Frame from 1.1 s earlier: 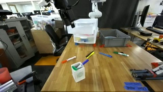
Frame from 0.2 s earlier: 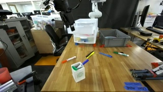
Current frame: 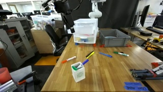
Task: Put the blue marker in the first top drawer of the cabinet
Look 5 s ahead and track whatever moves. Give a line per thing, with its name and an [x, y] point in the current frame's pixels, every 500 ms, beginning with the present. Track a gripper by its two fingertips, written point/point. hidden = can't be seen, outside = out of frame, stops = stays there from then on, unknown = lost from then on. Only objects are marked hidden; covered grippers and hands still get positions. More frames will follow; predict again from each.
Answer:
blue-capped white marker: [81, 66] [81, 66] [81, 66] [81, 66] [80, 66] [79, 66] [82, 62] [85, 49] [85, 31] [84, 13] [81, 17]
black robot gripper: [73, 33]/[71, 30] [73, 52]/[72, 48] [80, 59]/[78, 55] [82, 64]/[82, 58] [84, 63]/[83, 59] [86, 61]/[84, 59] [89, 56]/[87, 54] [93, 49]/[92, 48] outside outside [83, 10]/[82, 10]

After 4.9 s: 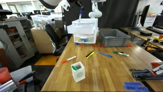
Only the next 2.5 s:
blue-capped white marker: [80, 15] [83, 21] [85, 27] [87, 30] stops
black robot gripper: [83, 9]/[81, 9] [84, 13]/[82, 12] [85, 17]/[83, 16] [82, 22]/[80, 21] [78, 25]/[77, 24] [78, 24]/[77, 24]

